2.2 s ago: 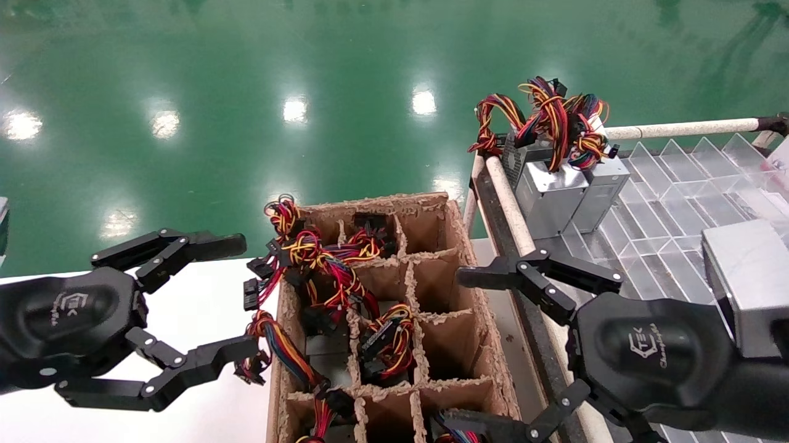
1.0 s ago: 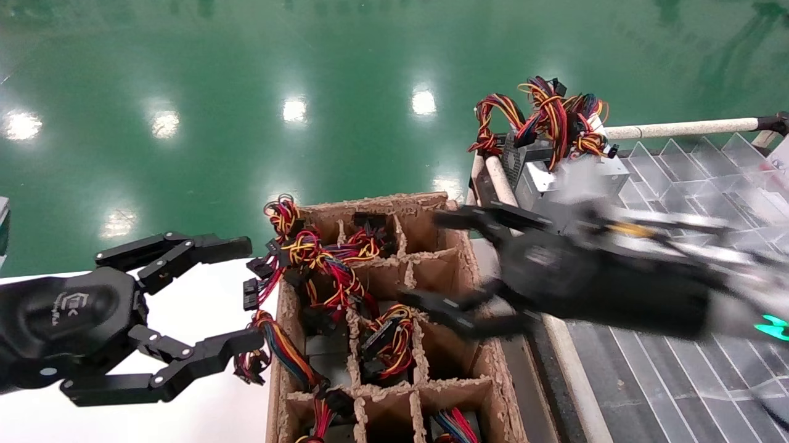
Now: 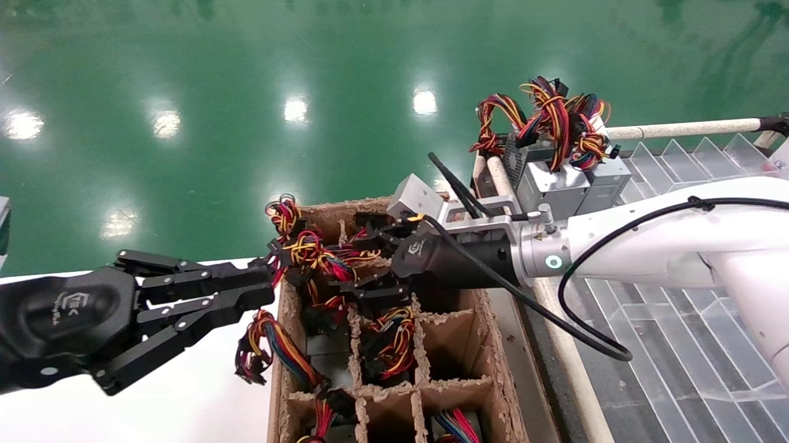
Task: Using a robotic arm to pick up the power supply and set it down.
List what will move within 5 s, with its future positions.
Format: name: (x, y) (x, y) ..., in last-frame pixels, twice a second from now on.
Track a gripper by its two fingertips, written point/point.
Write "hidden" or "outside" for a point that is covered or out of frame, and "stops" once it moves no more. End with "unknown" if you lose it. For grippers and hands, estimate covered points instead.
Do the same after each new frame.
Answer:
grey power supply with coloured cables: (364, 302) (362, 299) (362, 295) (365, 237) (433, 240) (501, 242) (562, 235) (598, 194) (729, 170) (679, 165) (647, 154)
robot's right gripper: (333, 302)/(351, 263) (336, 292)/(346, 272) (339, 274)/(342, 266) (336, 167)/(339, 159) (388, 17)/(391, 5) (519, 65)/(523, 55) (579, 154)/(582, 144) (653, 108)/(657, 98) (779, 60)/(786, 51) (716, 76)/(722, 69) (644, 70)/(649, 64)

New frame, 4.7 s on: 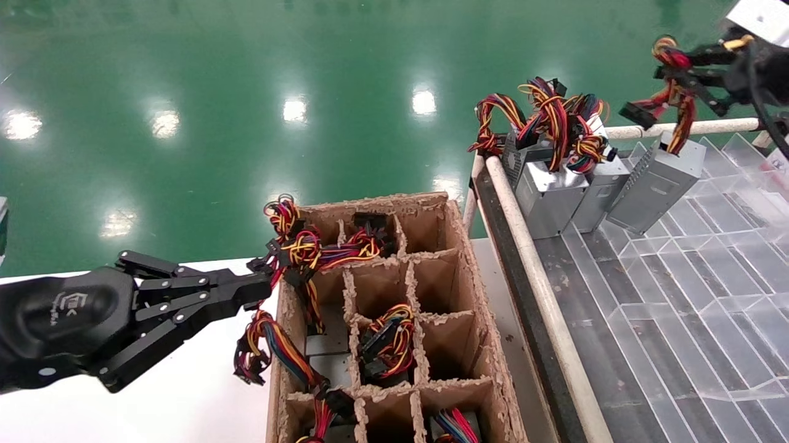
grey power supply with coloured cables: (660, 162) (638, 148) (621, 137) (620, 141) (624, 145) stops
robot's left gripper: (271, 283)/(271, 278) (271, 283)/(271, 278) (271, 283)/(271, 278) (271, 283)/(271, 278) (271, 283)/(271, 278) (271, 283)/(271, 278) (271, 283)/(271, 278) (271, 283)/(271, 278) (271, 289)/(269, 273) (268, 310)/(262, 256) (258, 331)/(250, 243)
robot's right gripper: (679, 78)/(684, 71) (629, 65)/(633, 59) (608, 62)/(612, 56) (609, 79)/(614, 75) (602, 90)/(609, 82) (593, 89)/(609, 67) (563, 77)/(591, 34) (529, 98)/(563, 52) (500, 139)/(532, 92) (474, 216)/(498, 158) (457, 379)/(464, 280)

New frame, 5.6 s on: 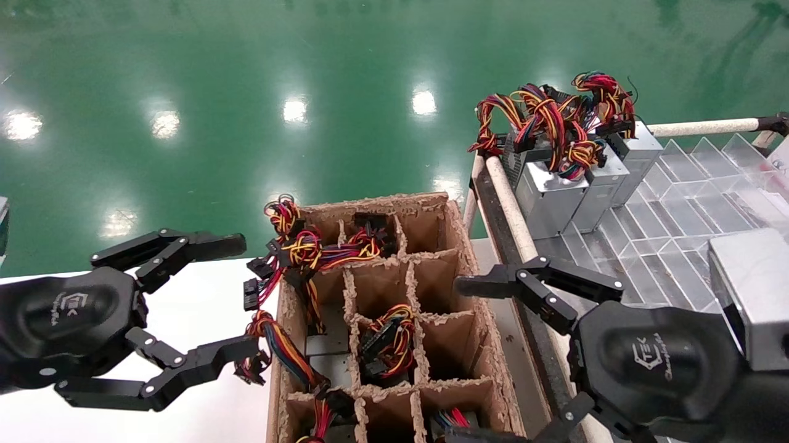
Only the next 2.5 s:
robot's right gripper: outside/(457, 330) (458, 436)/(459, 318) (458, 431)/(459, 315) stops

